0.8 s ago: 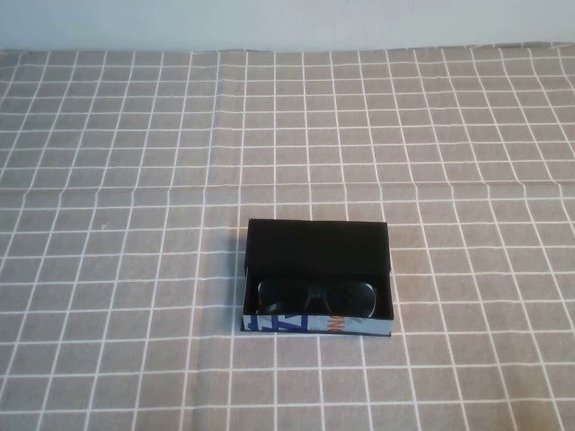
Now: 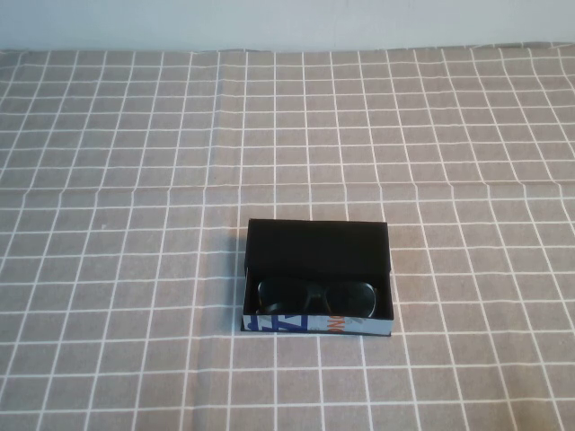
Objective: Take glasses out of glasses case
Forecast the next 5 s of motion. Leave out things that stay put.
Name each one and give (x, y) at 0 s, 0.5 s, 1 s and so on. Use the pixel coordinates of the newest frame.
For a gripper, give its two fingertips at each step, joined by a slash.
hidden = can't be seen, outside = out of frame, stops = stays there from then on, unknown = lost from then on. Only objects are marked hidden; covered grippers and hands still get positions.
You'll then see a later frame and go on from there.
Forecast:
black-framed glasses: (316, 298) (316, 298) (316, 298) (316, 299) (317, 302) (318, 306) (319, 309) (320, 309) (327, 276) (357, 199) (505, 272)
robot's right gripper: outside outside outside outside (412, 203)/(412, 203) (340, 270)/(341, 262) (315, 300)/(322, 272) (313, 312)/(319, 286) (315, 307)/(317, 301) (336, 201)/(341, 197) (548, 245)/(556, 246)

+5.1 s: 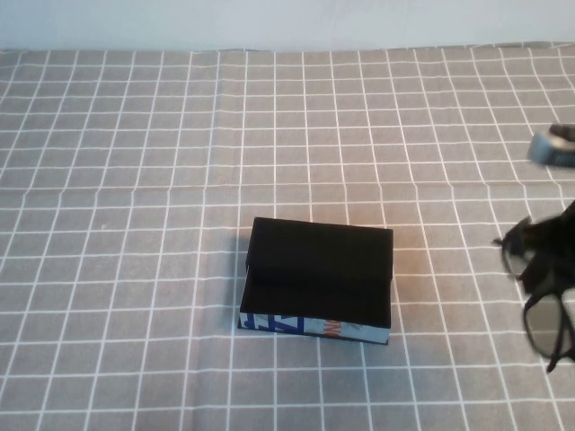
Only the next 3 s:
black-framed glasses: (539, 293) (484, 310) (481, 312) stops
robot's right gripper: (541, 279)/(549, 280) (483, 301)/(490, 302) (465, 300)/(496, 301) (545, 165)/(555, 165) outside outside outside

